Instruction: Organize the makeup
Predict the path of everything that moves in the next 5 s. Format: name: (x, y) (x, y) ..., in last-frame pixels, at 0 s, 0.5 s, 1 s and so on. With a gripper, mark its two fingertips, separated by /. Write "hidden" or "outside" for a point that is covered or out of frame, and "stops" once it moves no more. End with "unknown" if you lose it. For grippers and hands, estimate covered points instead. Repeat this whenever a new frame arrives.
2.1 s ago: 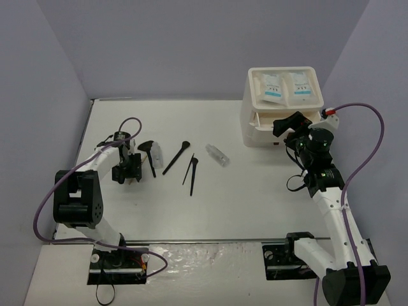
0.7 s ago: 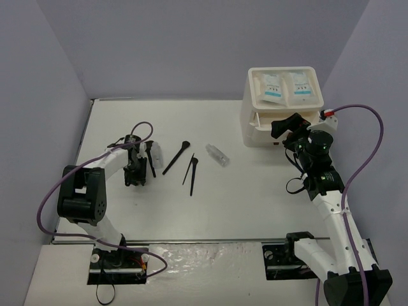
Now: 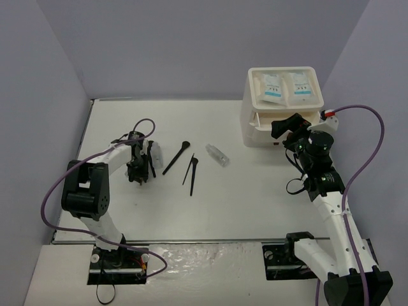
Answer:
slim rose-gold makeup brush: (143, 169) (145, 168) (142, 163) (189, 138) (213, 133) (217, 133) (246, 121) (284, 116) (288, 118) stops
robot's left gripper: (141, 181)/(145, 181) (144, 179)/(145, 179) (141, 175)/(143, 175) (182, 151)/(184, 152) (210, 149)/(212, 149) (213, 151)/(215, 151) (184, 144)/(206, 149) (119, 150)/(147, 150) (109, 154)/(138, 153) stops
robot's right gripper: (273, 122)/(292, 133) (273, 122)/(292, 133) (264, 125)/(282, 133) (232, 129)/(247, 130) (210, 131)/(221, 130) (211, 131)/(213, 130) (244, 116)/(246, 117) (294, 108)/(295, 110) (286, 106)/(292, 118) (296, 110)/(313, 121) (283, 139)/(299, 143)

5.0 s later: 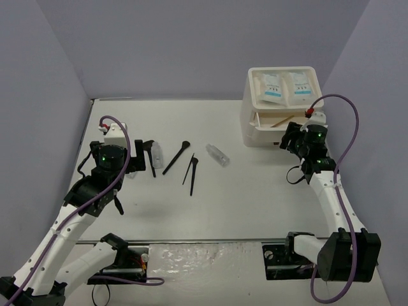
slim rose-gold makeup brush: (288, 119) (287, 117) (283, 114) (280, 111) hidden hidden hidden hidden hidden hidden hidden
white drawer with brown tab: (288, 125) (287, 123) (286, 119) (285, 115) (283, 111) stops
robot's right gripper: (284, 138)/(299, 141) (284, 138)/(289, 138) (287, 133)/(289, 133) (284, 128)/(286, 128) (283, 122)/(284, 122) (281, 122)/(285, 122) (278, 123)/(292, 123) (273, 134)/(286, 134) (274, 132)/(285, 131) (279, 132)/(281, 132) (282, 134)/(284, 134)

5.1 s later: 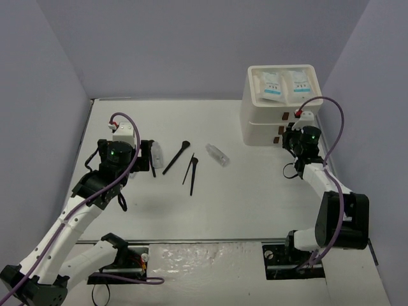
white drawer with brown tab: (278, 125) (278, 125) (278, 125) (278, 125) (278, 125) (278, 125) (280, 130) (282, 137) stops
robot's right gripper: (283, 134)/(285, 134) (282, 141)/(289, 142) (276, 136)/(289, 136) (276, 131)/(287, 130) (278, 130)/(282, 130) (279, 131)/(281, 131) (284, 142)/(286, 142) (287, 147)/(290, 147) (250, 139)/(267, 139) (195, 171)/(210, 169) (187, 174)/(197, 173)

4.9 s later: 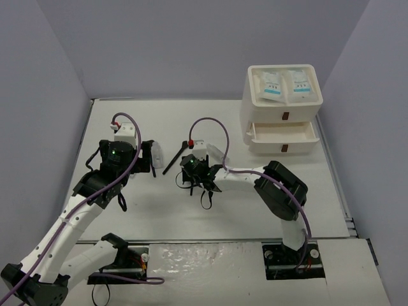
black angled makeup brush: (193, 176) (196, 173) (199, 170) (220, 162) (252, 150) (284, 137) hidden hidden hidden hidden (284, 139)
thin black makeup brush: (188, 169) (184, 168) (180, 168) (179, 168) (179, 168) (179, 168) (179, 168) (179, 168) (179, 168) (181, 167) (195, 167)
robot's left gripper: (117, 156)/(144, 157) (116, 157)/(144, 157) (116, 157)/(144, 157) (116, 157)/(144, 158) (116, 157)/(144, 158) (118, 157)/(145, 158) (146, 158)/(170, 161) (172, 166)/(187, 168) (177, 169)/(187, 170) (181, 167)/(184, 168) (192, 173)/(193, 173)
robot's right gripper: (186, 174)/(197, 173) (191, 173)/(198, 173) (197, 175)/(199, 174) (234, 137)/(237, 138) (290, 130)/(291, 132) (289, 116)/(293, 128) (280, 115)/(297, 130) (276, 131)/(296, 141) (273, 135)/(294, 144) (271, 137)/(292, 145) (247, 143)/(266, 144)

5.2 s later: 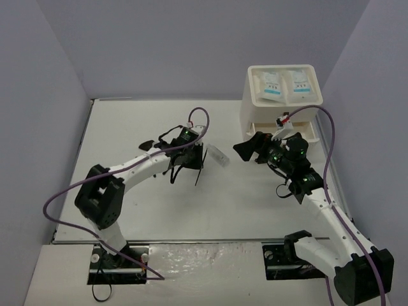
thin black makeup brush: (201, 167) (211, 161) (219, 157) (230, 151) (264, 134) (285, 133) hidden hidden hidden hidden hidden
large black round powder brush: (177, 157) (177, 157) (177, 157) (177, 157) (177, 157) (177, 157) (177, 157) (177, 157) (177, 157) (184, 157) (198, 155)
robot's left gripper: (202, 166)/(203, 167) (218, 158)/(219, 158) (220, 157)/(221, 157) (211, 154)/(220, 157) (160, 156)/(180, 154) (139, 166)/(160, 161) (138, 170)/(158, 165) (149, 167)/(162, 164) (169, 149)/(180, 149) (173, 159)/(179, 160) (184, 167)/(186, 167)
robot's right gripper: (234, 146)/(250, 146) (218, 149)/(228, 148) (219, 148)/(222, 148) (224, 146)/(225, 146) (274, 127)/(275, 128) (293, 128)/(293, 131) (289, 112)/(296, 128) (279, 127)/(292, 138) (269, 133)/(286, 143) (267, 134)/(284, 142) (252, 140)/(270, 143)

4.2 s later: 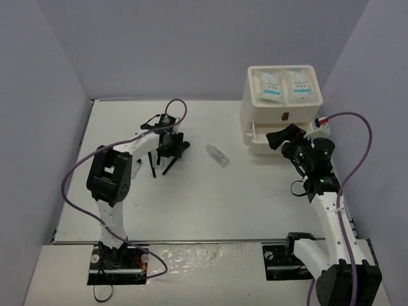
large black round powder brush: (177, 157) (190, 156) (204, 155) (215, 155) (228, 147) (240, 140) (251, 136) (264, 135) (276, 134) (280, 133) (280, 133)
robot's left gripper: (171, 157)/(180, 157) (178, 161)/(180, 161) (197, 160)/(199, 160) (215, 157)/(217, 158) (218, 155)/(220, 155) (210, 154)/(220, 156) (162, 155)/(186, 154) (135, 165)/(159, 160) (135, 168)/(159, 163) (138, 171)/(154, 166) (148, 175)/(158, 172)
robot's right gripper: (267, 134)/(285, 142) (265, 135)/(283, 142) (234, 145)/(250, 145) (216, 145)/(229, 145) (212, 144)/(219, 144) (219, 142)/(222, 142) (280, 122)/(282, 124) (294, 124)/(295, 127) (290, 110)/(298, 131) (288, 119)/(301, 135) (281, 128)/(295, 144)

